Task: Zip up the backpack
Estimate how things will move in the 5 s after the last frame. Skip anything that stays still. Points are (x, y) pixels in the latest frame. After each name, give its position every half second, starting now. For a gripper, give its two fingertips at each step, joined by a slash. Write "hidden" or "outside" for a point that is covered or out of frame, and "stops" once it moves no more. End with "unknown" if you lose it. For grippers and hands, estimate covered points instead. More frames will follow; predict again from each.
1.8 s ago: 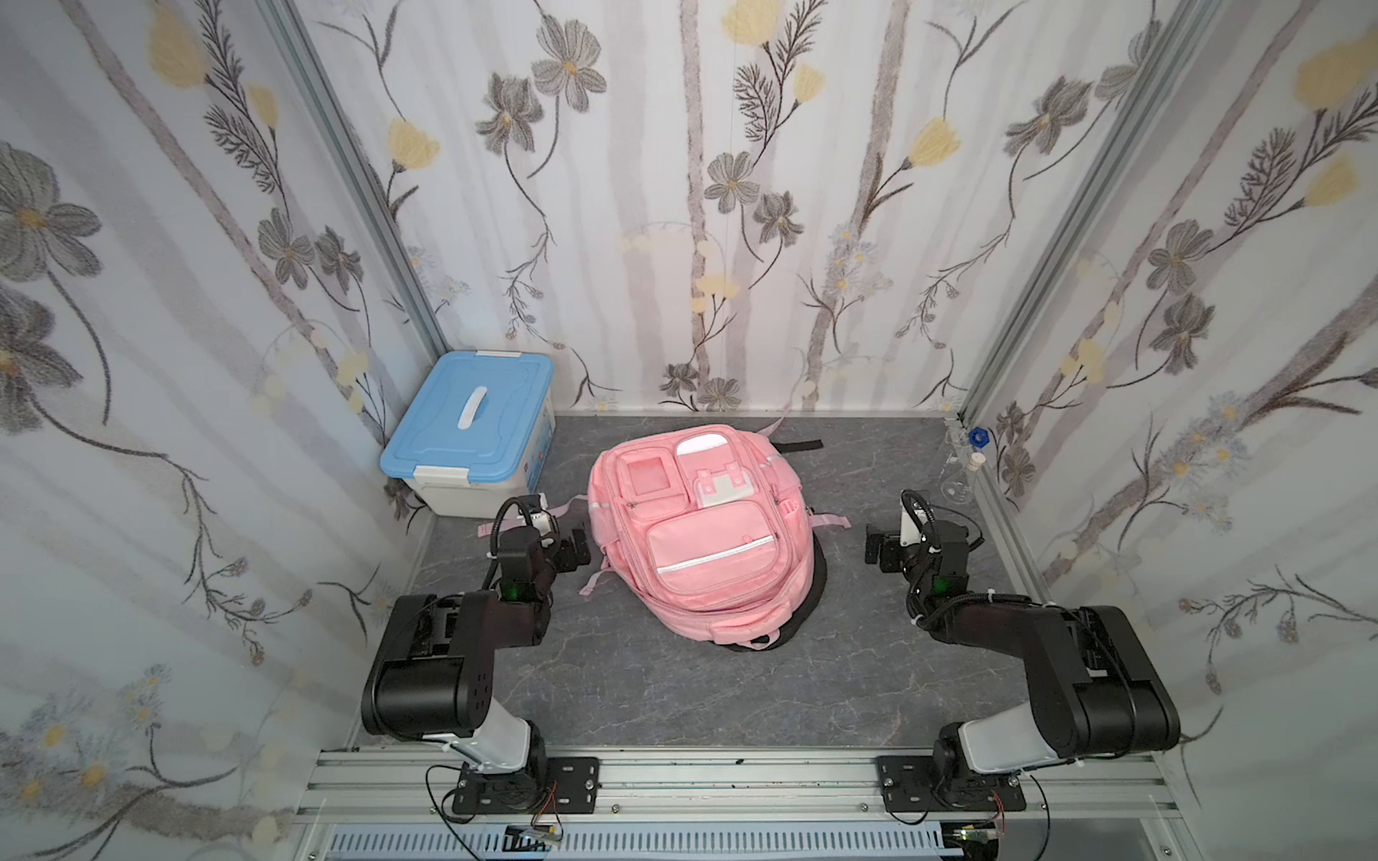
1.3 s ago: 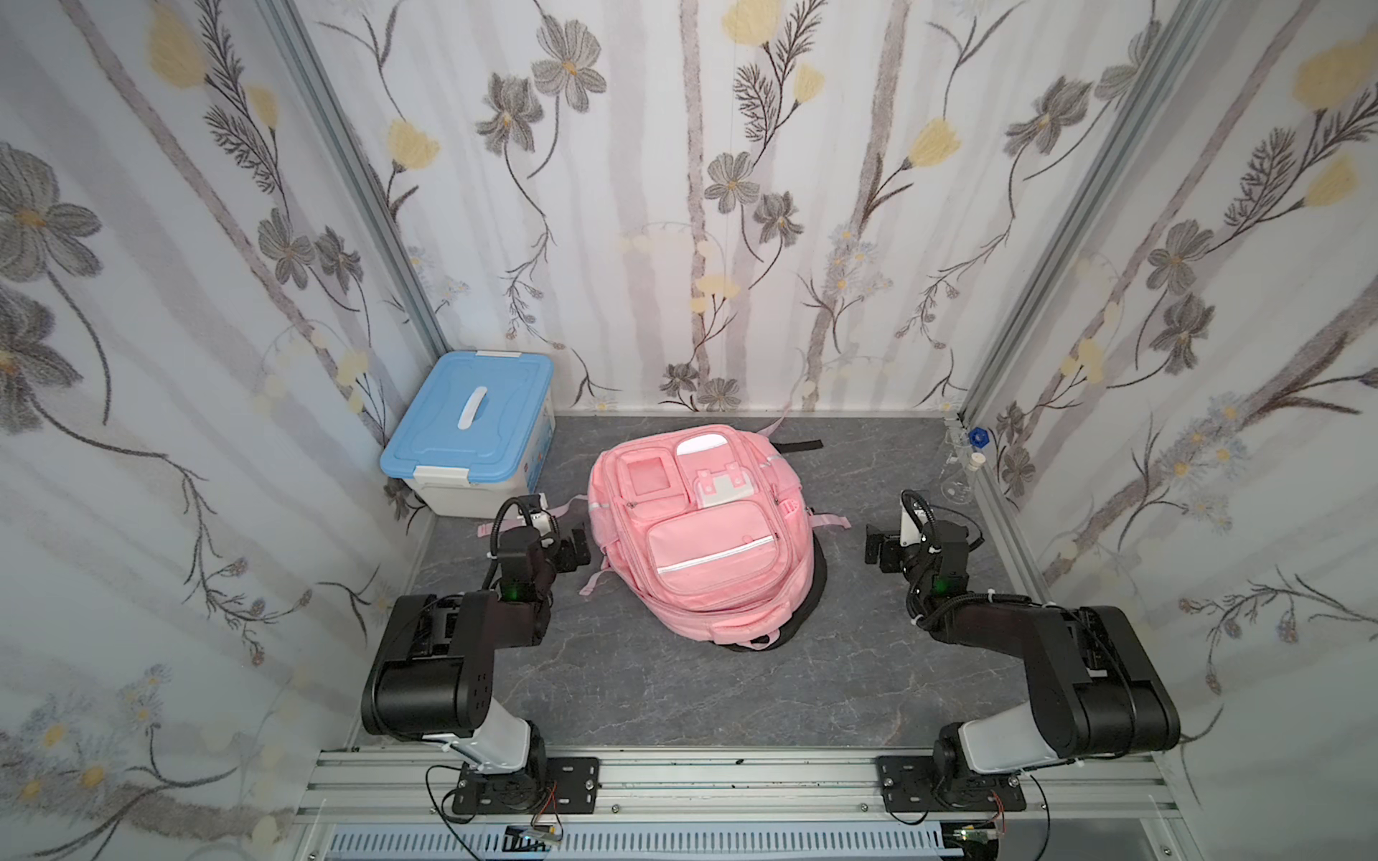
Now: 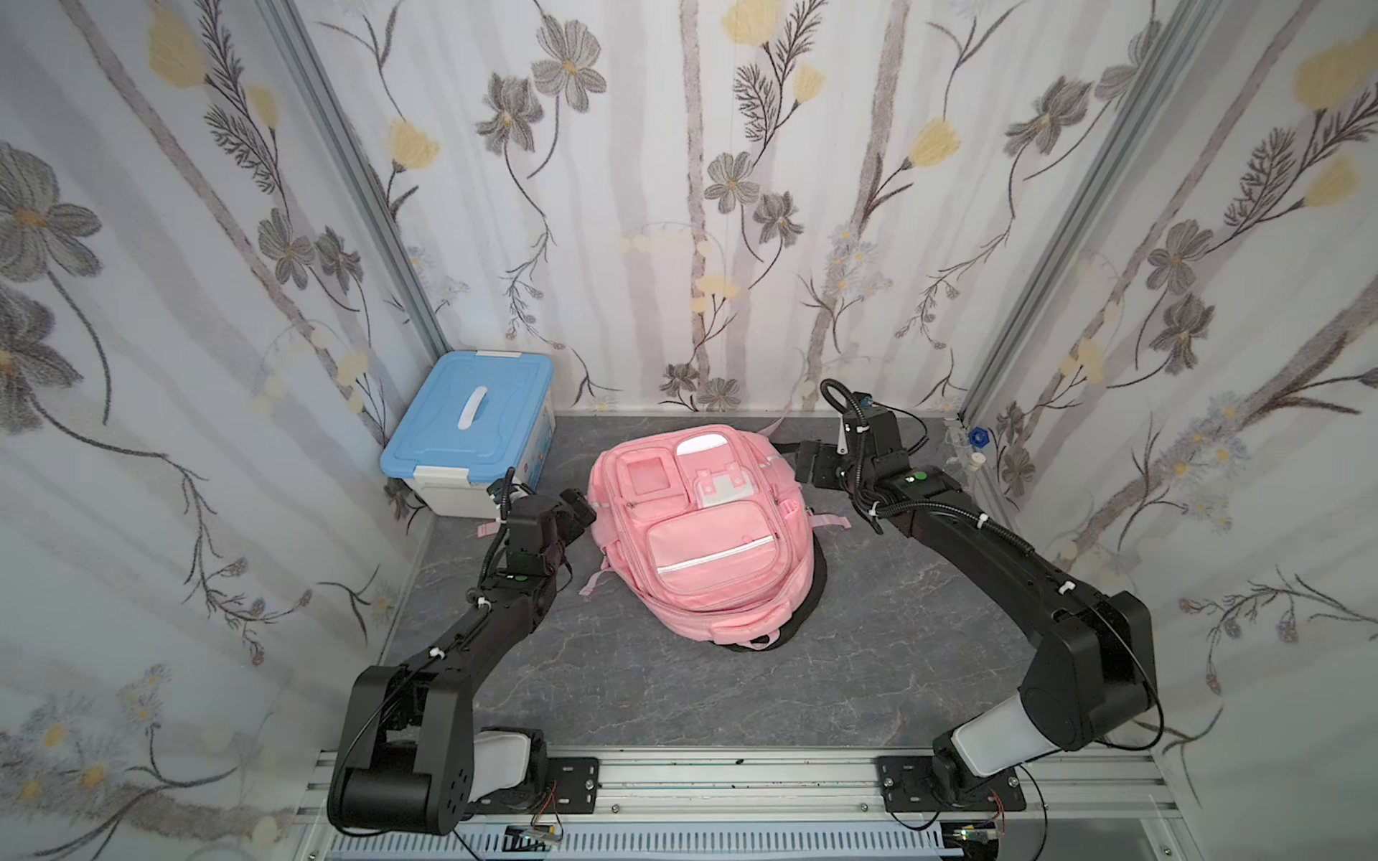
robot's left gripper: (540, 525)/(578, 493) (592, 534)/(617, 507) (596, 557)/(620, 530) (603, 566)/(624, 534) (624, 547)/(645, 519) (632, 548)/(644, 535) (642, 539)/(644, 536) stops
robot's right gripper: (796, 454)/(846, 460) (769, 470)/(820, 465) (763, 464)/(812, 459) (763, 463)/(812, 459) (763, 465)/(811, 461) (765, 465)/(813, 461) (731, 460)/(779, 452) (663, 473)/(694, 456) (642, 499)/(661, 483) (630, 497)/(649, 480) (629, 497)/(648, 480)

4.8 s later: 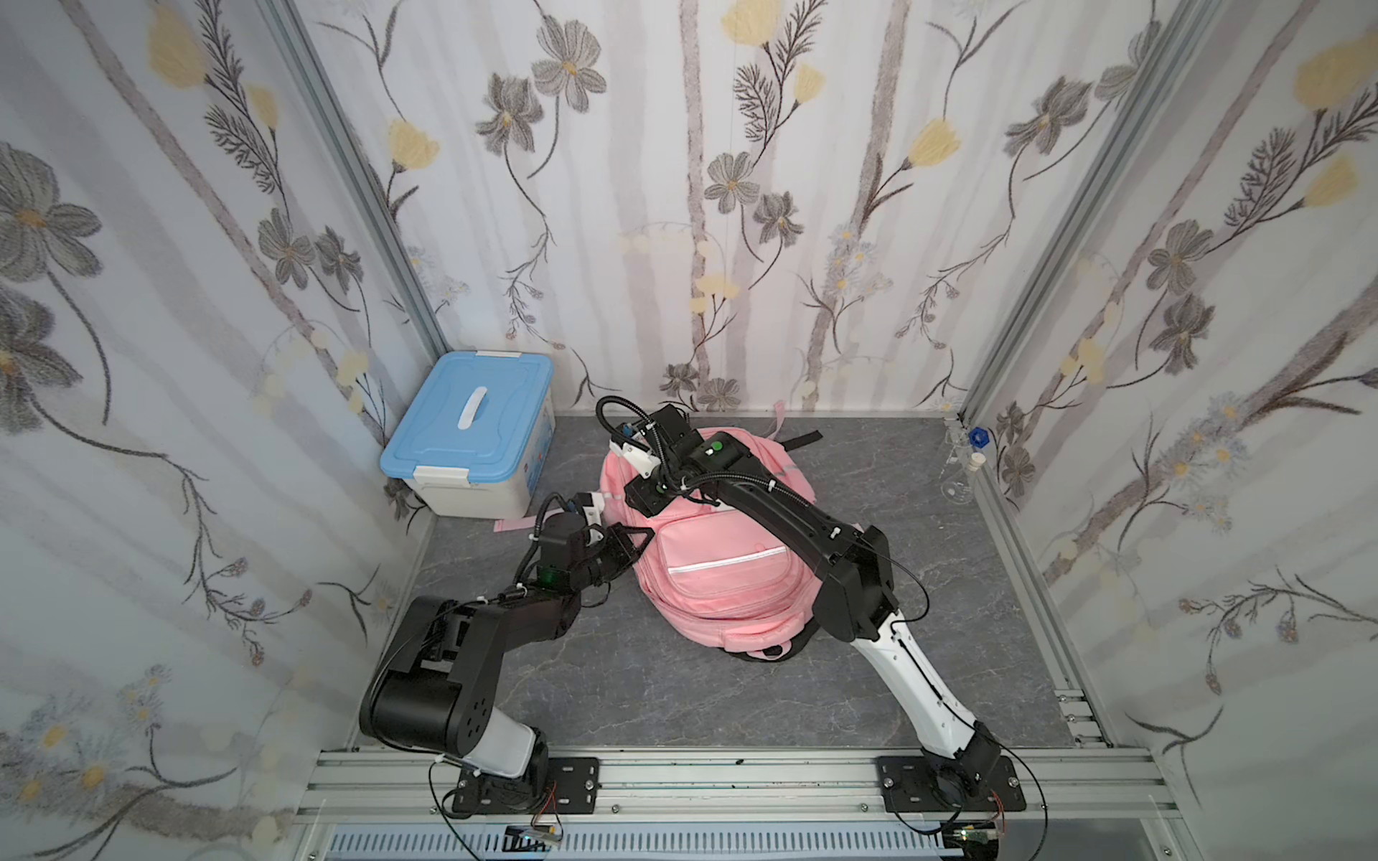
robot's left gripper: (650, 534)/(653, 531) (651, 535)/(654, 533) (650, 541)/(653, 539) (649, 546)/(652, 543) (651, 540)/(654, 537) (648, 542)/(651, 539) (646, 542)/(649, 539) (644, 540)/(647, 538) (643, 531)/(646, 529) (639, 511)/(643, 509) (629, 534)/(670, 509)
robot's right gripper: (629, 500)/(648, 484) (630, 495)/(645, 481) (627, 501)/(640, 490) (629, 503)/(630, 501) (638, 492)/(639, 491) (647, 490)/(649, 489) (671, 486)/(672, 485) (685, 485)/(687, 484) (711, 464)/(740, 458) (822, 506)/(846, 508) (812, 500)/(835, 504)

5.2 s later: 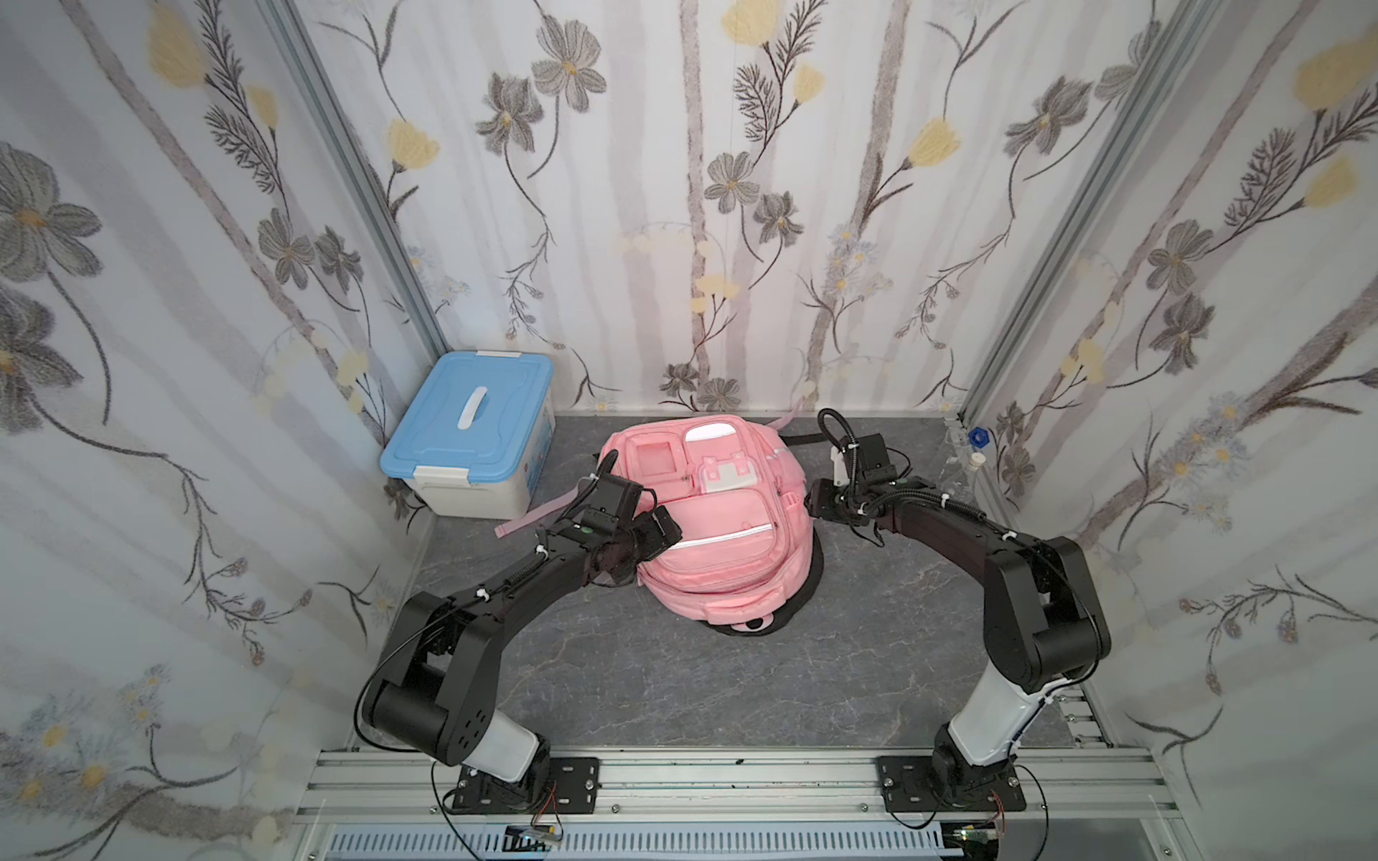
pink backpack: (713, 523) (713, 521) (723, 516) (734, 511) (738, 510) (740, 510) (741, 510) (743, 510) (746, 507) (743, 502) (732, 499)
robot's left gripper: (642, 562)/(682, 533) (665, 579)/(682, 563) (656, 543)/(658, 541) (632, 538)/(667, 509) (646, 571)/(681, 545) (655, 575)/(681, 554) (672, 564)/(674, 562) (671, 562)/(673, 561) (669, 557)/(670, 556) (666, 541)/(668, 539) (644, 533)/(646, 532)
robot's right gripper: (805, 502)/(827, 507) (801, 510)/(803, 511) (796, 534)/(798, 535) (788, 550)/(817, 551) (818, 561)/(848, 562) (831, 554)/(860, 556) (824, 556)/(852, 557) (827, 548)/(846, 557) (821, 562)/(840, 568) (806, 561)/(825, 563) (790, 571)/(809, 568)

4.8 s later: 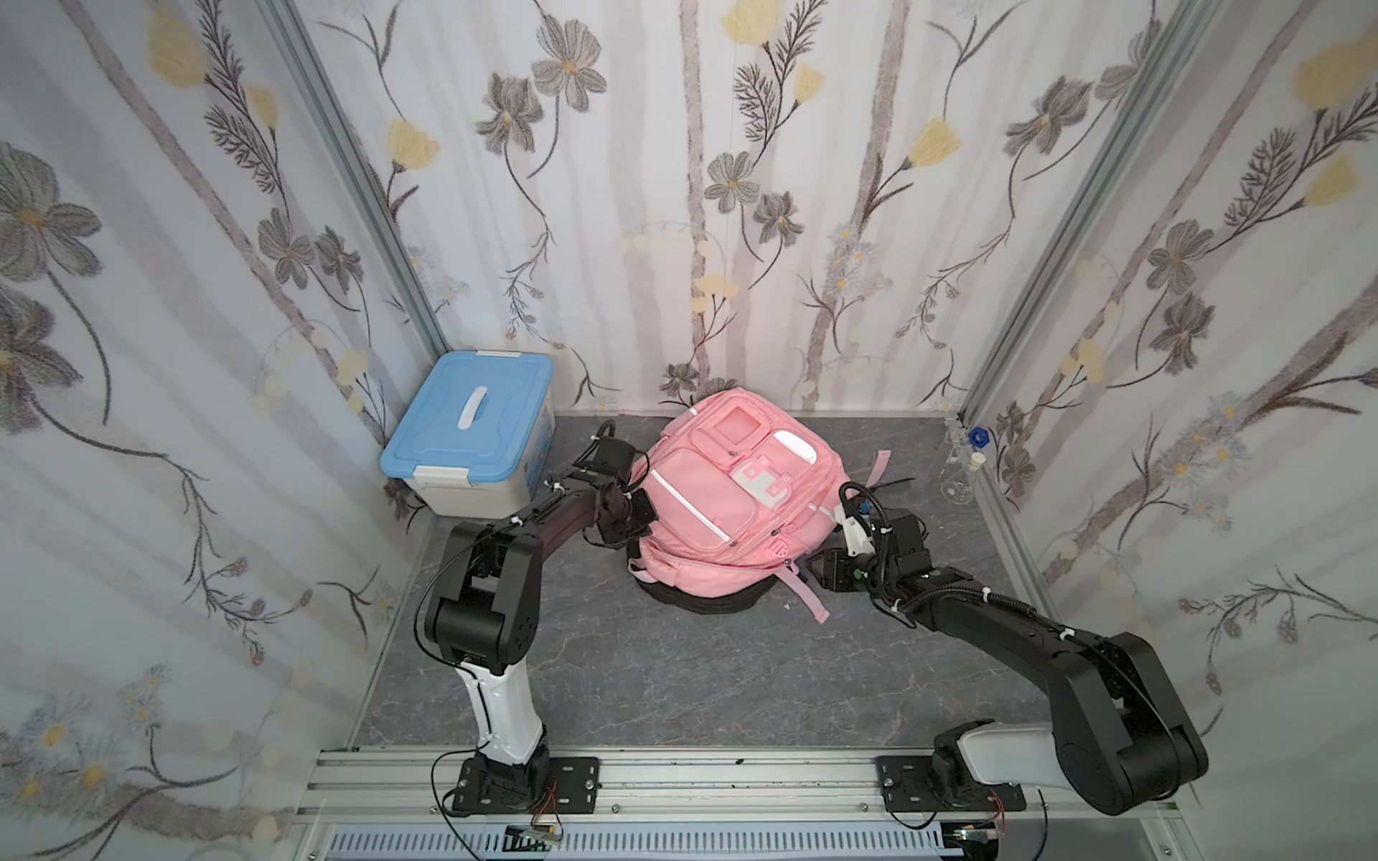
robot's right gripper: (804, 564)/(824, 564) (785, 574)/(804, 571) (778, 570)/(791, 568) (784, 569)/(785, 569) (785, 571)/(788, 571) (777, 568)/(794, 565) (779, 565)/(781, 565) (780, 568)/(782, 568) stops

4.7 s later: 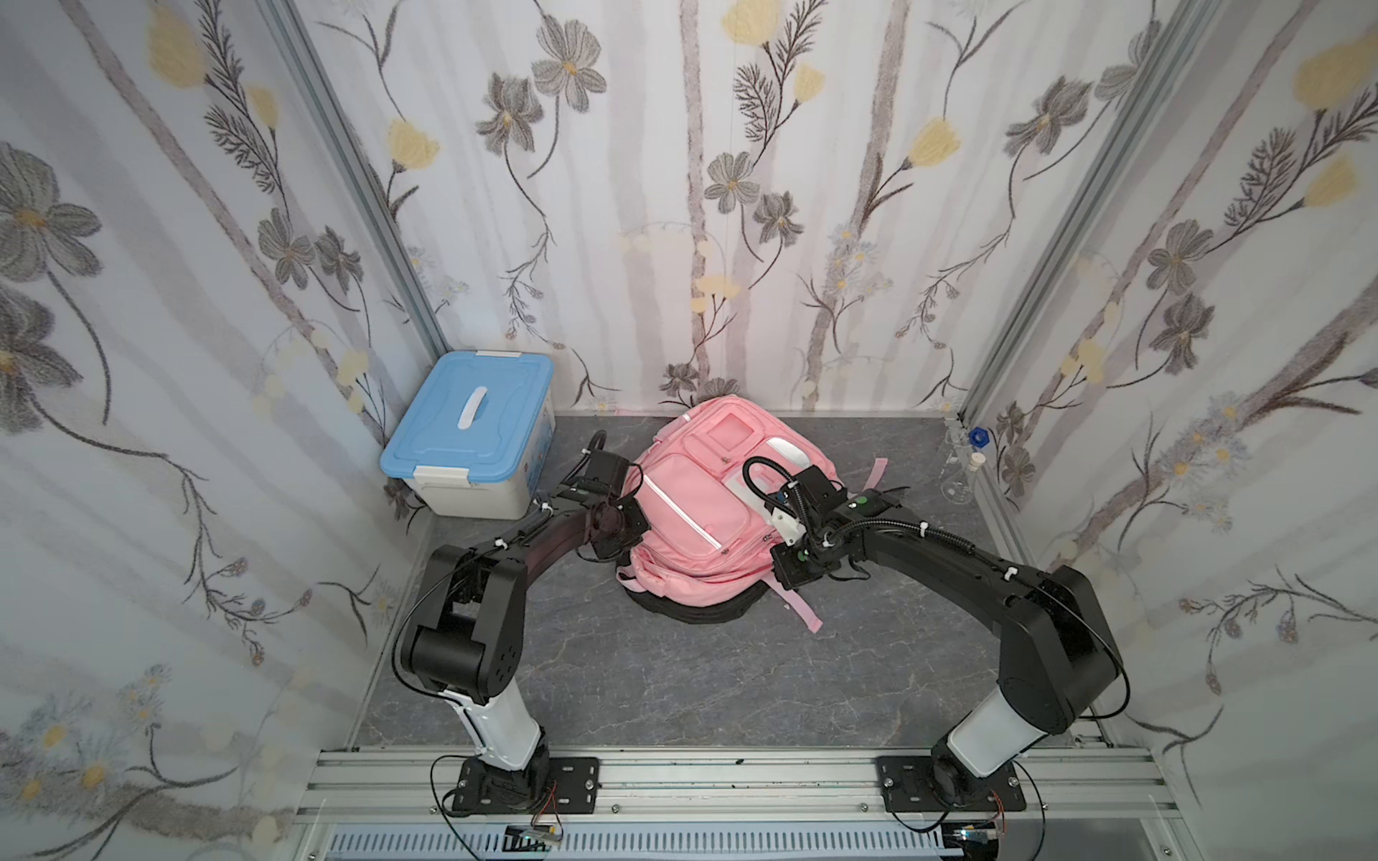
robot's right gripper: (777, 578)/(779, 577) (773, 580)/(775, 579) (758, 592)/(760, 591) (760, 588)/(762, 588) (750, 595)/(752, 594) (732, 601)/(734, 600) (715, 605)/(717, 605) (702, 607)/(704, 606) (688, 604)/(690, 604) (684, 596)/(715, 590) (788, 592)/(789, 592)

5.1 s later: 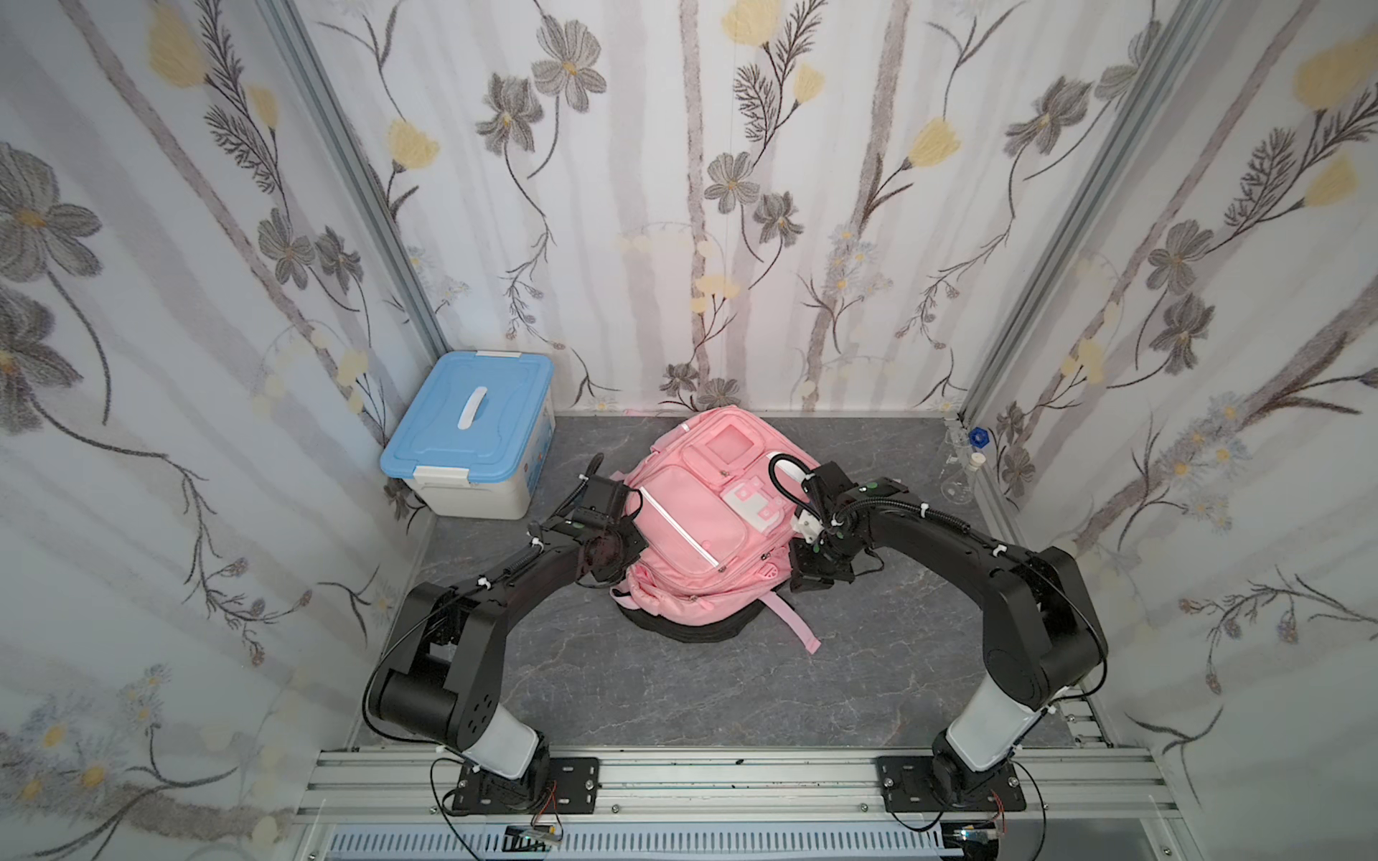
pink backpack: (717, 521) (700, 505) (686, 493) (684, 493) (681, 493) (680, 493) (682, 493) (683, 493) (686, 490) stops
robot's left gripper: (634, 554)/(636, 552) (640, 560)/(641, 559) (650, 581)/(687, 559) (613, 573)/(649, 546) (624, 550)/(625, 550) (625, 552)/(626, 551) (627, 554)/(627, 553) (629, 555)/(630, 555) (618, 566)/(639, 549) (631, 554)/(632, 553) (604, 572)/(642, 538)
robot's right gripper: (792, 589)/(793, 589) (783, 546)/(787, 547) (767, 491)/(780, 495) (765, 516)/(782, 518) (750, 532)/(764, 536) (743, 528)/(755, 533) (739, 528)/(749, 533) (740, 529)/(746, 532) (740, 529)/(750, 533) (745, 526)/(756, 529) (748, 517)/(762, 521)

